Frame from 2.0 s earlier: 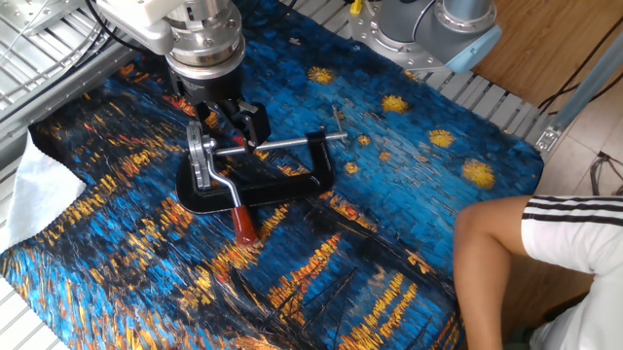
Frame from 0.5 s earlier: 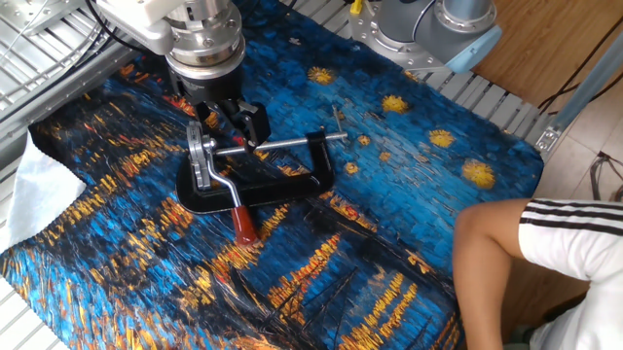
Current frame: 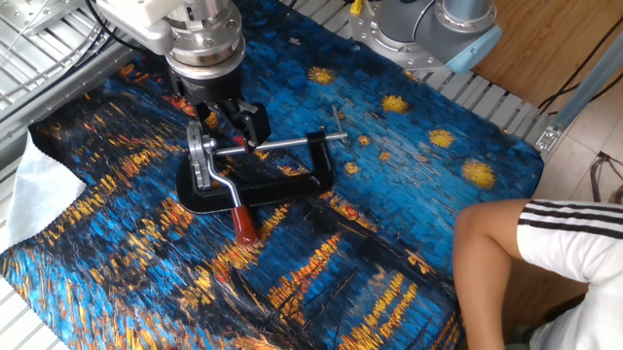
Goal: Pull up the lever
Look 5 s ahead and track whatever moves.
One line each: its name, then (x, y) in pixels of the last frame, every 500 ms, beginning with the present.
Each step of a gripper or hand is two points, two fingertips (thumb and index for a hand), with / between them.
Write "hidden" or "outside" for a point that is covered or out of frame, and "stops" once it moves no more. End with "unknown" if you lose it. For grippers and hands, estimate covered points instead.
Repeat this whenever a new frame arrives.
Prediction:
gripper: (250, 146)/(207, 117) (228, 135)/(227, 135) (220, 132)/(219, 131) (220, 132)/(219, 131) (221, 134)/(220, 134) (222, 136)/(222, 136) (220, 138)/(219, 138) (223, 140)/(223, 140) (224, 115)/(224, 115) (226, 138)/(226, 138) (225, 156)/(225, 156)

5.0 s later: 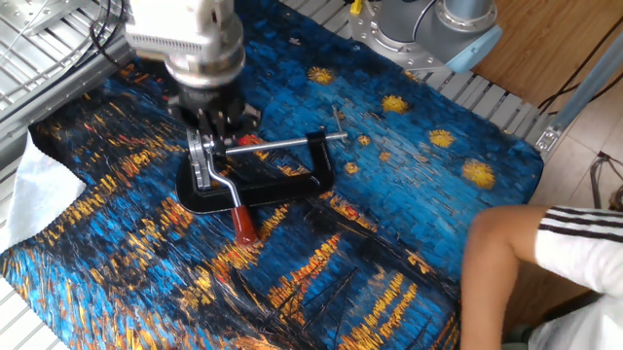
human hand: outside (461, 348)/(455, 335) (467, 348)/(458, 341) (363, 236)/(349, 221) (331, 202)/(312, 180) (332, 207)/(312, 191) (334, 214)/(312, 192) (336, 221)/(311, 195) (334, 220)/(311, 196) (322, 215)/(301, 195) (297, 207)/(276, 193)
gripper: (224, 148)/(224, 148) (220, 138)/(217, 138) (236, 155)/(207, 152) (243, 198)/(211, 199) (248, 222)/(216, 225) (255, 222)/(221, 227) (255, 218)/(218, 225) (257, 231)/(222, 239) (259, 237)/(224, 245) (262, 241)/(228, 249) (259, 242)/(233, 247)

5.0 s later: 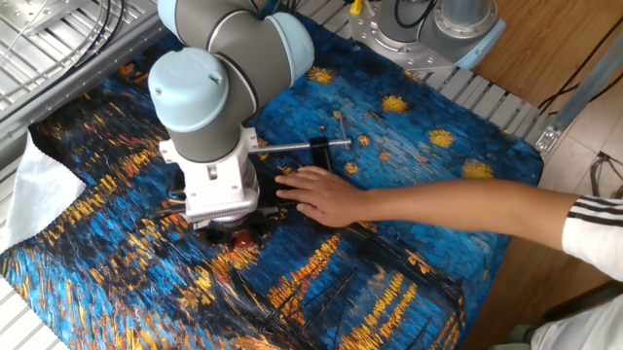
metal lever with red handle: (222, 191) (222, 191) (221, 189) (220, 184) (219, 177) (219, 171) hidden hidden hidden hidden hidden
gripper: (259, 242)/(233, 247) (255, 243)/(238, 245) (249, 239)/(237, 240) (242, 228)/(233, 228) (236, 208)/(227, 208) (231, 179)/(226, 179) (228, 156)/(226, 156) (232, 145)/(217, 142) (254, 157)/(216, 150) (266, 162)/(219, 156) (268, 164)/(222, 159)

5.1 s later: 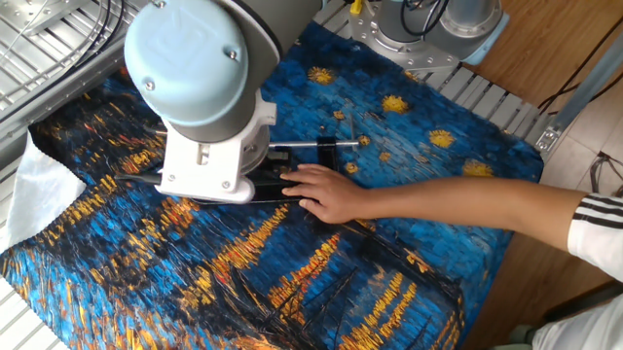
gripper: (268, 166)/(222, 161) (264, 184)/(219, 180) (246, 207)/(239, 206) (241, 201)/(241, 201) (239, 190)/(238, 190) (239, 173)/(239, 173) (235, 150)/(235, 150) (228, 127)/(228, 127) (220, 111)/(219, 111) (224, 104)/(224, 104) (226, 101)/(225, 101)

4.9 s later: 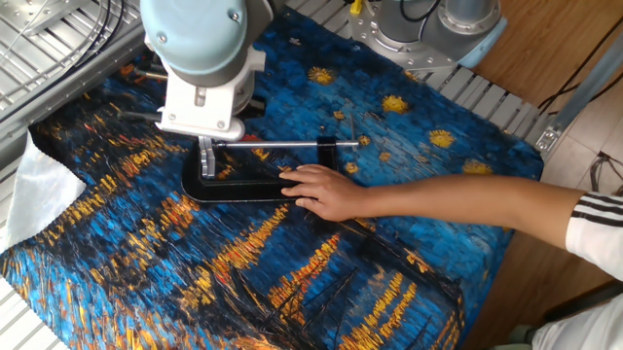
metal lever with red handle: (214, 134) (214, 131) (214, 129) (215, 126) (218, 121) (219, 119) (219, 119) (219, 119) hidden hidden hidden
gripper: (226, 103)/(226, 103) (226, 99)/(225, 99) (228, 97)/(227, 97) (229, 99)/(229, 99) (231, 97)/(230, 97) (235, 92)/(235, 92) (242, 118)/(242, 118) (256, 163)/(256, 163) (245, 208)/(245, 208) (240, 199)/(240, 199) (246, 202)/(245, 202)

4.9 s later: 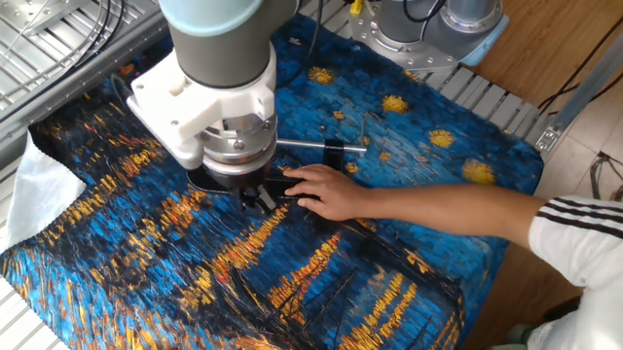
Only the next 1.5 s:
gripper: (245, 201)/(245, 201) (255, 213)/(255, 213) stops

